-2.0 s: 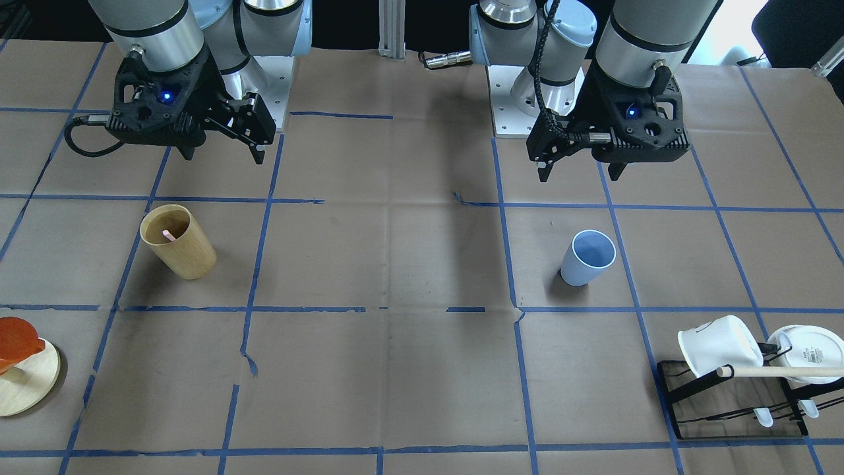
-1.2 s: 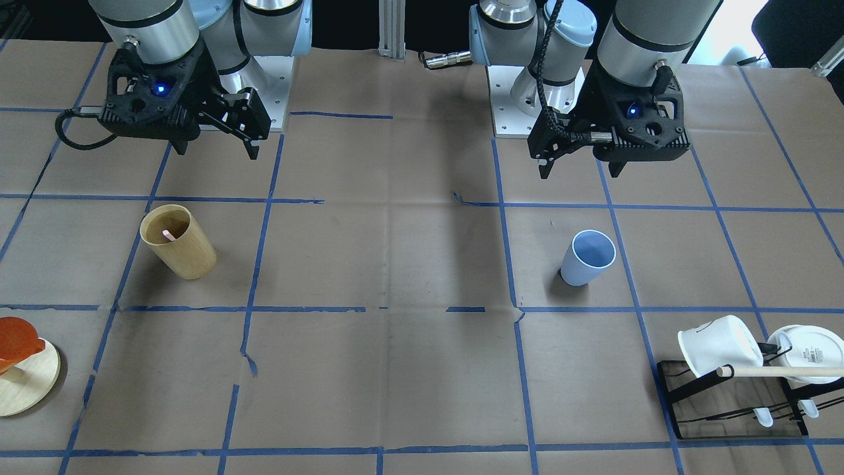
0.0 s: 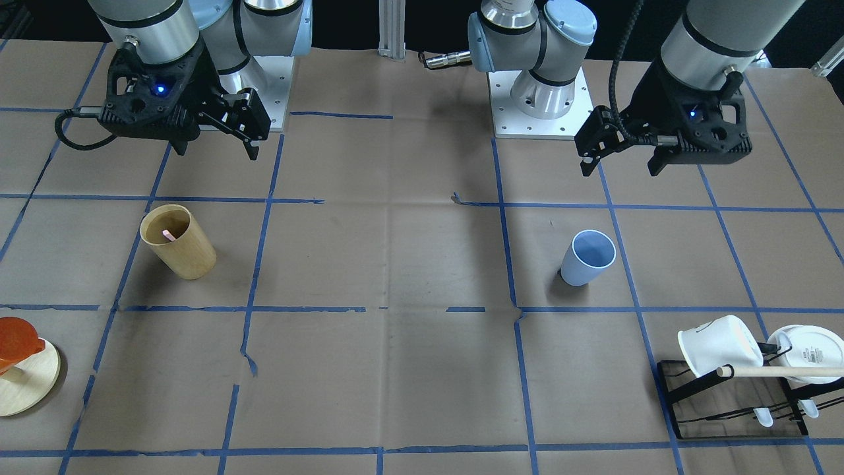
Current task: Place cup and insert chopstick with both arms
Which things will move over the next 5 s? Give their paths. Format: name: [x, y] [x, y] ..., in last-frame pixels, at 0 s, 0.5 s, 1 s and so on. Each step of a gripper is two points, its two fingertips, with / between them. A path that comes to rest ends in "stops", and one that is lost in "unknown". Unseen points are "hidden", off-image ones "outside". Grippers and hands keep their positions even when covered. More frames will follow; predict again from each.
light blue cup: [587, 257] [587, 257] [587, 257] [587, 257] [587, 257] [587, 257] [583, 259] [579, 260] [529, 266] [455, 277] [404, 288]
robot's left gripper: [648, 171]/[587, 171] [633, 204]/[578, 202] [622, 227]/[572, 226] [643, 232]/[595, 233] [645, 238]/[599, 238] [633, 246]/[592, 246] [621, 249]/[592, 249] [606, 251]/[603, 251] [557, 255]/[554, 256] [467, 264]/[464, 264] [422, 276]/[420, 277]
robot's right gripper: [252, 156]/[187, 151] [252, 156]/[187, 151] [252, 157]/[187, 152] [252, 158]/[187, 153] [253, 158]/[188, 154] [254, 159]/[189, 155] [254, 159]/[190, 155] [255, 160]/[191, 156] [255, 161]/[191, 156] [255, 162]/[191, 158] [256, 173]/[191, 174]

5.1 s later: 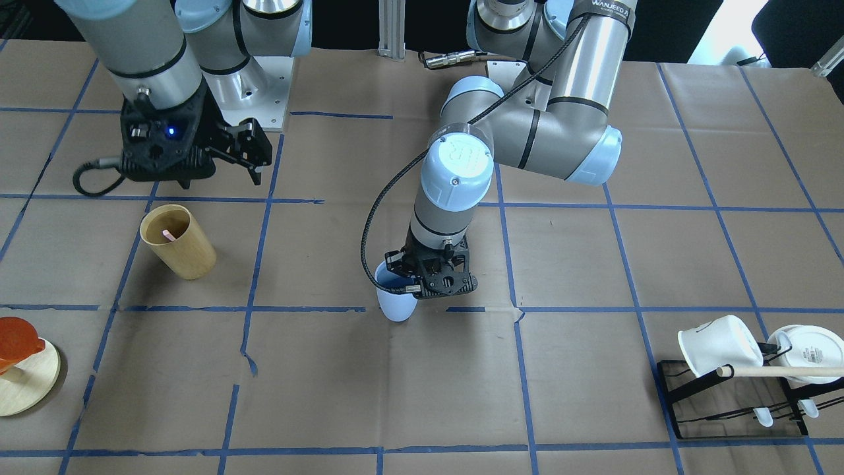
pink chopstick: [179, 248] hidden hidden [179, 248] [179, 248] [179, 248] [179, 248] [178, 247] [175, 244] [167, 238] [159, 232]
robot's left gripper: [421, 277]/[418, 278] [416, 280]/[413, 280] [446, 271]/[402, 277] [510, 243]/[451, 243] [571, 198]/[508, 191] [583, 176]/[522, 170] [597, 174]/[535, 172] [599, 174]/[537, 172] [599, 171]/[537, 169] stops
robot's right gripper: [255, 179]/[190, 182] [240, 217]/[176, 229] [199, 243]/[135, 257] [195, 236]/[133, 249] [188, 232]/[131, 244] [188, 232]/[140, 242] [181, 236]/[150, 242] [174, 238]/[159, 241] [169, 240]/[160, 242] [164, 239]/[158, 240] [147, 230]/[141, 231]

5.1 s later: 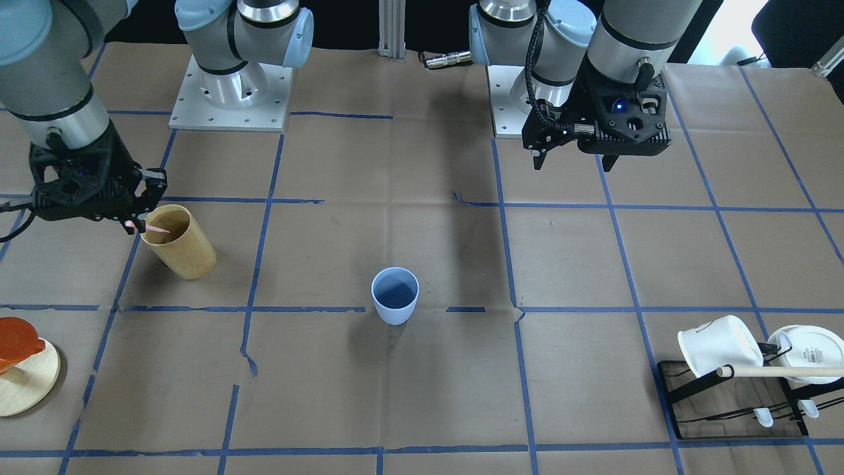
pink chopstick: [158, 231] [142, 220] [143, 217] [193, 232] [242, 248] [300, 248] [359, 247] [382, 260] [383, 281] [383, 297] [380, 301]
robot's right gripper: [143, 228]/[136, 229] [119, 215]/[112, 216] [123, 208]/[116, 209] [175, 217]/[167, 218] [266, 247]/[259, 249] [339, 239]/[332, 240] [376, 240]/[370, 242] [381, 256]/[375, 258] [378, 257]/[372, 259] [396, 252]/[355, 261] [387, 251]/[322, 262]

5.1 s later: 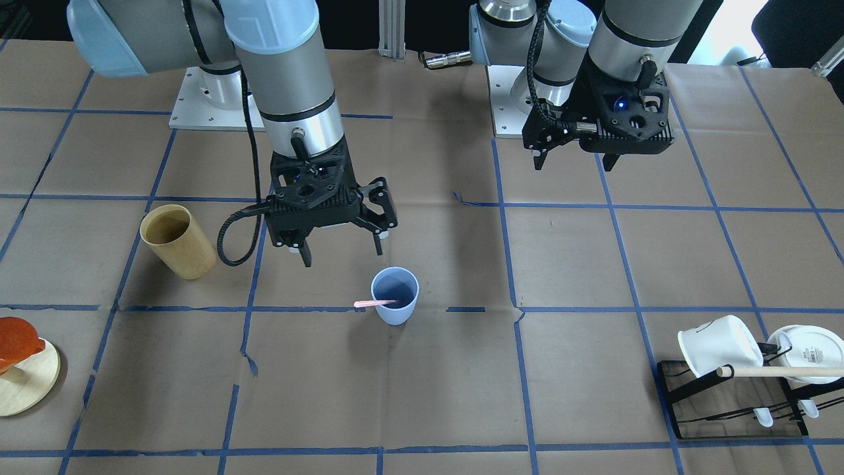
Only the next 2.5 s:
robot's right gripper: [378, 251]/[314, 261] [311, 209]/[247, 217] [276, 164]/[214, 169] [250, 148]/[187, 150] [250, 144]/[187, 145] [252, 140]/[190, 138]

